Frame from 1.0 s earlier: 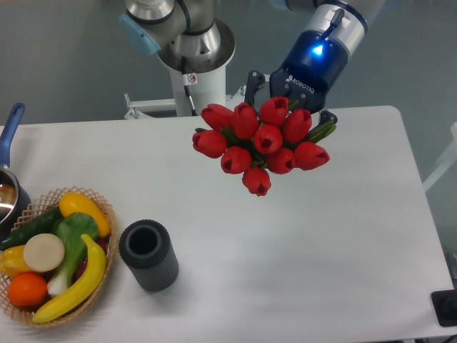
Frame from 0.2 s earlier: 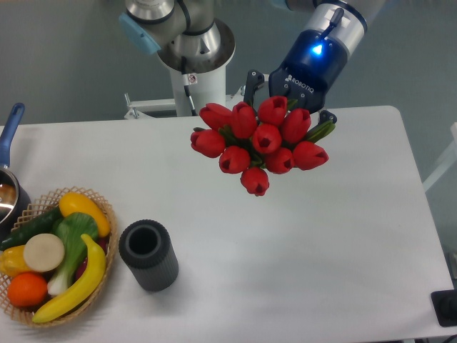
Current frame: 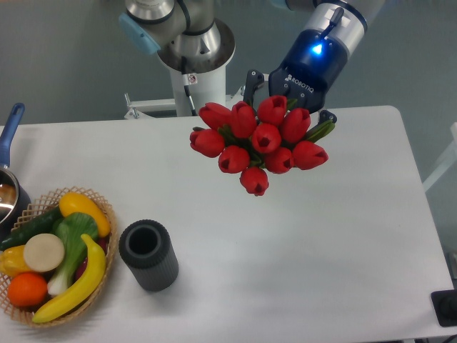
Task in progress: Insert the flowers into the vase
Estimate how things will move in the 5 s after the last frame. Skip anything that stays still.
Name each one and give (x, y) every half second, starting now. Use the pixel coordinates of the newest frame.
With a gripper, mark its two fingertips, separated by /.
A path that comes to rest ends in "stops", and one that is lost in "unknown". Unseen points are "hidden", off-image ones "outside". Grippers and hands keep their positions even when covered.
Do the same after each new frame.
red tulip bouquet: (259, 142) (239, 154) (203, 166) (158, 168) (112, 169) (90, 185) (88, 197) (92, 207) (98, 219) (107, 226) (112, 233)
gripper: (268, 163)/(243, 148) (256, 172)/(231, 156) (214, 202)/(193, 185) (162, 201)/(145, 179) (135, 207)/(120, 184) (117, 222)/(105, 198) (112, 233)/(101, 208) (115, 239)/(103, 214) (117, 246)/(106, 221) (125, 247)/(114, 223) (127, 252)/(116, 229)

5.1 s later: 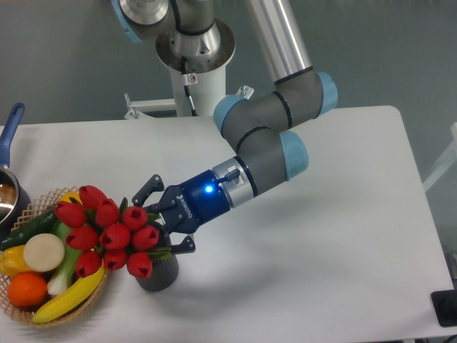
red tulip bouquet: (112, 234) (119, 236) (125, 236) (129, 238) (132, 236) (136, 232) (139, 233) (134, 230) (129, 227) stops
gripper: (127, 253)/(116, 229) (134, 255)/(123, 233) (137, 254)/(126, 233) (142, 256)/(130, 234) (145, 258)/(130, 229) (151, 261)/(130, 222) (153, 260)/(130, 216) (168, 258)/(142, 218) (181, 258)/(154, 221) (221, 236)/(189, 207) (262, 161)/(230, 138)

